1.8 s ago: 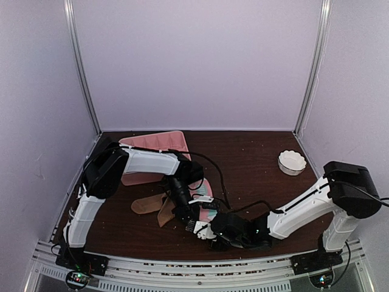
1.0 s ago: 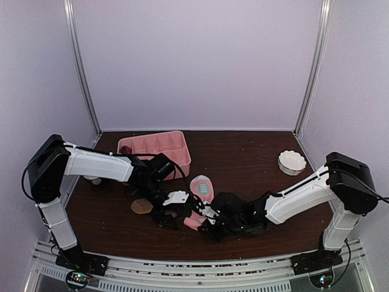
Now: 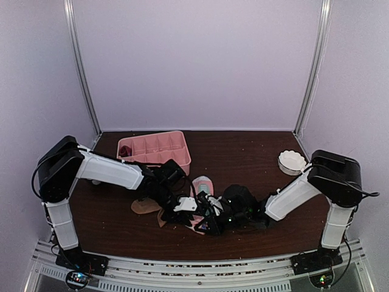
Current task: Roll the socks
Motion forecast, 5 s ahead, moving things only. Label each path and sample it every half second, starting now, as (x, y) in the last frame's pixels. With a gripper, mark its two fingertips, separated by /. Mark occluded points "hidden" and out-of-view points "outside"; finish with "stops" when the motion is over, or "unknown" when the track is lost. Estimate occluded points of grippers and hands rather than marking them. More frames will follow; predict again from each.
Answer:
pink and teal socks: (201, 206) (210, 207) (207, 209) (207, 209) (207, 209) (206, 209) (206, 208) (202, 207) (198, 214) (201, 213) (202, 212)
robot's left gripper: (193, 222)/(191, 225) (202, 224)/(201, 226) (199, 228)/(198, 229) (200, 227)/(199, 228) (200, 227)/(200, 228) (200, 227)/(200, 228) (200, 226)/(199, 229) (191, 217)/(186, 230) (190, 211)/(185, 224) (189, 205)/(182, 222) (192, 218)/(185, 231)
robot's right gripper: (198, 232)/(199, 231) (207, 232)/(212, 229) (223, 240)/(233, 230) (239, 224)/(260, 211) (211, 236)/(221, 218) (205, 237)/(208, 224) (205, 234)/(206, 228) (199, 232)/(200, 229) (196, 239)/(197, 237) (199, 237)/(201, 236) (200, 235)/(202, 234)

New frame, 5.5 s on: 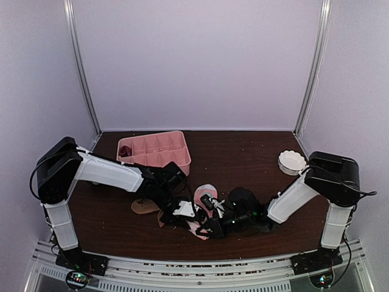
pink and teal socks: (203, 212) (205, 210) (206, 209) (206, 209) (205, 209) (205, 208) (203, 208) (200, 209) (198, 213) stops
robot's left gripper: (193, 224)/(190, 228) (198, 223)/(197, 224) (199, 223)/(199, 224) (199, 223)/(199, 224) (199, 224)/(198, 224) (198, 224)/(198, 225) (197, 223)/(195, 227) (190, 215)/(184, 228) (187, 209)/(180, 225) (190, 214)/(183, 229) (189, 222)/(187, 227)
robot's right gripper: (200, 235)/(201, 234) (213, 230)/(220, 227) (231, 214)/(249, 205) (230, 224)/(247, 207) (206, 242)/(210, 224) (208, 232)/(209, 221) (205, 228)/(206, 225) (203, 230)/(204, 227) (198, 237)/(199, 235) (194, 234)/(195, 233) (194, 233)/(196, 232)

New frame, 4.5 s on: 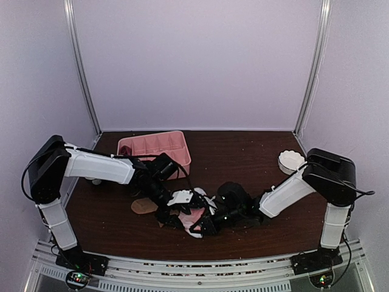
pink and teal socks: (195, 214) (195, 213) (196, 211) (196, 212) (196, 213) (197, 216) (200, 221) (203, 226) (203, 223) stops
robot's left gripper: (190, 215)/(184, 229) (188, 222)/(187, 226) (193, 220)/(193, 221) (191, 224)/(190, 226) (190, 225)/(189, 227) (193, 225)/(193, 226) (199, 235)/(198, 236) (198, 235)/(197, 237) (198, 233)/(197, 234) stops
robot's right gripper: (194, 234)/(195, 233) (194, 233)/(196, 232) (214, 232)/(219, 230) (205, 214)/(208, 212) (202, 212)/(203, 212) (218, 216)/(220, 215) (209, 206)/(210, 206) (212, 211)/(213, 211) (217, 213)/(224, 211) (205, 245)/(213, 233) (201, 247)/(207, 232)

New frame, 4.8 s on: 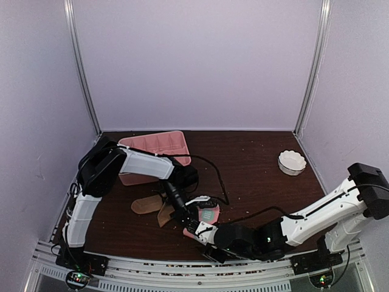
pink and teal socks: (202, 221) (202, 221) (201, 220) (197, 223) (194, 226) (194, 226) (194, 226) (195, 226) (196, 224) (196, 218) (196, 215)
robot's left gripper: (197, 232)/(196, 233) (197, 232)/(196, 233) (194, 232)/(194, 233) (193, 227)/(186, 236) (185, 216)/(178, 229) (184, 229)/(176, 241) (189, 228)/(181, 241) (188, 233)/(185, 237) (189, 232)/(185, 238) (193, 223)/(192, 226) (194, 221)/(192, 224)
robot's right gripper: (196, 247)/(204, 232) (202, 243)/(206, 230) (199, 240)/(202, 232) (196, 239)/(199, 235) (196, 245)/(198, 243) (197, 244)/(199, 243) (196, 243)/(198, 242) (196, 243)/(198, 242) (196, 241)/(199, 240) (213, 236)/(218, 234) (228, 214)/(248, 206)

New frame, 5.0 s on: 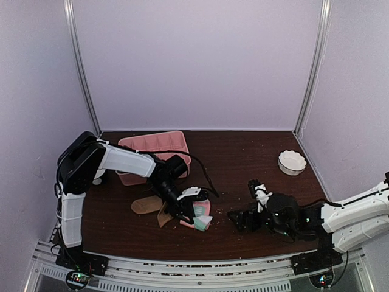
pink and teal socks: (196, 215) (194, 221) (192, 222) (191, 224) (191, 225) (190, 226) (189, 227) (188, 227) (187, 227) (188, 226) (190, 224)
robot's left gripper: (194, 221)/(192, 224) (191, 228)/(189, 230) (190, 230)/(188, 232) (191, 229)/(186, 234) (185, 219)/(178, 230) (189, 221)/(184, 230) (190, 224)/(183, 234) (188, 214)/(182, 225) (181, 216)/(174, 228) (185, 225)/(178, 237) (184, 228)/(182, 232)
robot's right gripper: (228, 214)/(248, 206) (212, 235)/(227, 213) (194, 246)/(198, 229) (195, 235)/(196, 232) (195, 239)/(196, 236) (198, 242)/(199, 240) (195, 241)/(196, 239) (192, 241)/(193, 240) (192, 239)/(193, 238) (191, 237)/(192, 237) (193, 236)/(195, 235)

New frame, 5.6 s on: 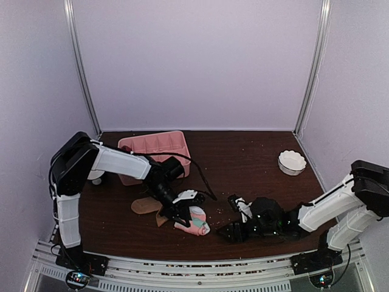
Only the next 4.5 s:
pink and teal socks: (193, 222) (194, 223) (193, 223) (191, 223) (188, 223) (191, 223) (191, 223) (192, 223) (198, 223) (202, 223)
robot's left gripper: (190, 224)/(189, 226) (192, 225)/(191, 227) (191, 227)/(190, 228) (191, 227)/(189, 229) (187, 221)/(179, 234) (186, 211)/(177, 229) (183, 207)/(175, 224) (187, 218)/(178, 233) (193, 218)/(190, 225) (200, 217)/(198, 222)
robot's right gripper: (216, 232)/(228, 226) (231, 223)/(251, 211) (192, 245)/(200, 223) (193, 235)/(195, 225) (192, 231)/(194, 225) (197, 234)/(200, 230) (194, 233)/(197, 230) (194, 230)/(196, 229) (198, 230)/(201, 230) (214, 234)/(223, 231)

